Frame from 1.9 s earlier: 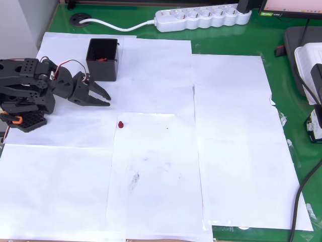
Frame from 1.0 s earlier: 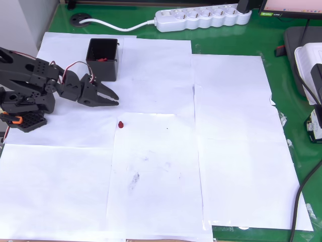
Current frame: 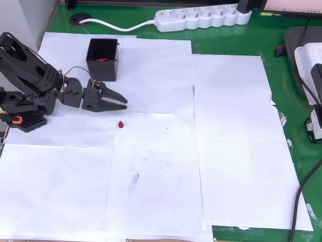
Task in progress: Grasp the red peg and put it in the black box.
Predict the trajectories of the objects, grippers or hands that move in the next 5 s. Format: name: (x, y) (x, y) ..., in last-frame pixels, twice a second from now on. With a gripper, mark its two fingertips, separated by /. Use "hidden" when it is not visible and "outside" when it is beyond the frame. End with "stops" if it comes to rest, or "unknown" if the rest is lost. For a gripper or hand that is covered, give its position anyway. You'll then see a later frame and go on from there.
black robot gripper: (126, 107)/(127, 102) (126, 111)/(129, 90) (123, 119)/(127, 97) (121, 126)/(121, 96) (123, 128)/(116, 91) (127, 131)/(116, 98) (121, 138)/(113, 102) (121, 140)/(114, 103) (122, 139)/(117, 102) (124, 137)/(118, 101) (125, 131)/(115, 96)

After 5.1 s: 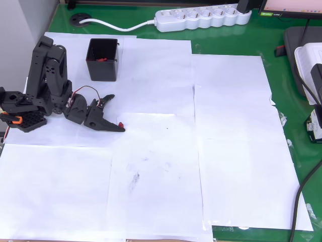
small red peg: (121, 125) (120, 118) (120, 120) (120, 121) (120, 122) (120, 122) (120, 122) (120, 121) (120, 121) (120, 118) (121, 102)
black robot gripper: (125, 130)/(114, 95) (126, 124)/(126, 117) (125, 124)/(125, 120) (124, 130)/(126, 116) (123, 133)/(125, 114) (123, 131)/(124, 113) (123, 130)/(125, 113) (122, 130)/(125, 115) (122, 127)/(123, 118) (123, 123)/(124, 117) (122, 106)/(124, 99)

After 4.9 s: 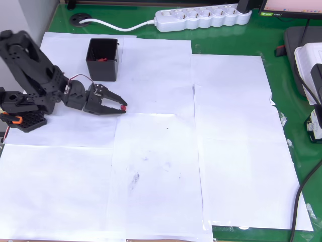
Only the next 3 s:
small red peg: (123, 107) (110, 79) (102, 51) (105, 56) hidden hidden hidden
black robot gripper: (125, 112)/(127, 105) (111, 83)/(113, 77) (103, 56)/(105, 49) (104, 58)/(108, 53) (102, 60)/(111, 46) (89, 87)/(94, 77) (80, 106)/(81, 101)

